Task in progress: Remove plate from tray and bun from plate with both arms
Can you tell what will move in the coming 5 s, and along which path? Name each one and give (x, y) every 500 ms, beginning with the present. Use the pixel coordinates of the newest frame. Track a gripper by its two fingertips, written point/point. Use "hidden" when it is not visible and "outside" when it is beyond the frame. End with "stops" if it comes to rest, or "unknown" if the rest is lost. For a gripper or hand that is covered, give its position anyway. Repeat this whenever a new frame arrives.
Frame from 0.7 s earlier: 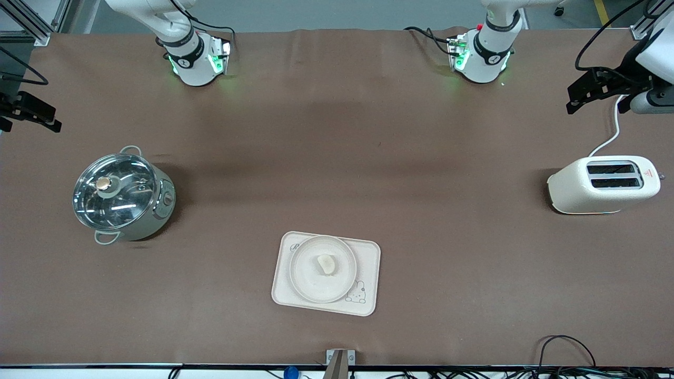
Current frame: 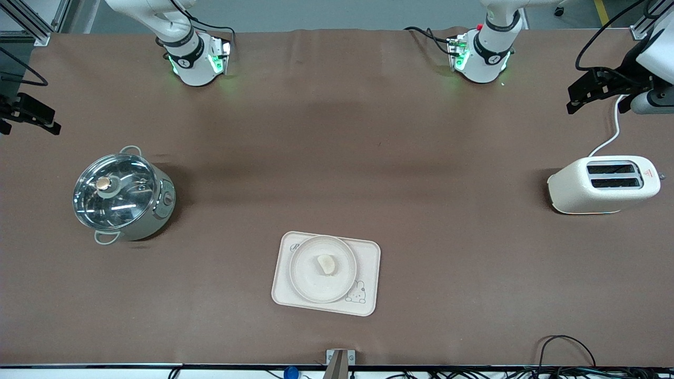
round cream plate: (323, 268) (323, 268) (323, 268) (323, 268) (323, 268) (323, 268) (323, 266) (324, 267) (331, 224) (336, 191) (335, 188)
small pale bun: (326, 264) (326, 264) (326, 264) (326, 264) (326, 264) (326, 262) (326, 259) (329, 261) (334, 219) (339, 186) (338, 182)
robot's left gripper: (570, 111)/(617, 110) (571, 111)/(618, 110) (571, 112)/(618, 111) (567, 120)/(613, 119) (559, 123)/(603, 123) (532, 144)/(571, 144) (478, 163)/(516, 160) (436, 175)/(471, 168) (425, 177)/(459, 168) (379, 192)/(408, 177) (347, 207)/(368, 190)
robot's right gripper: (12, 131)/(58, 131) (83, 181)/(118, 177) (182, 235)/(209, 232) (254, 250)/(278, 253) (278, 257)/(298, 260) (289, 261)/(293, 261) (291, 261)/(292, 261) (292, 263)/(293, 263) (299, 232)/(300, 232) (303, 189)/(304, 189) (303, 187)/(306, 187)

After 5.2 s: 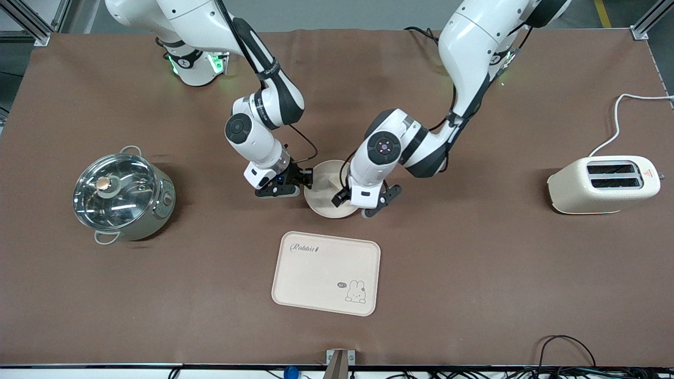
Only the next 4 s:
small pale bun: (337, 183) hidden hidden hidden hidden (469, 243) stops
robot's left gripper: (339, 201)/(360, 185) (331, 190)/(349, 177) (333, 189)/(341, 182) (358, 207)/(362, 203) (445, 243)/(450, 238) (465, 247)/(473, 240) (472, 260)/(496, 242) (519, 231)/(554, 219) (565, 158)/(610, 155)
robot's right gripper: (298, 188)/(309, 187) (271, 190)/(297, 188) (168, 174)/(199, 173) (47, 154)/(85, 157) outside/(43, 138) (3, 133)/(51, 137) stops

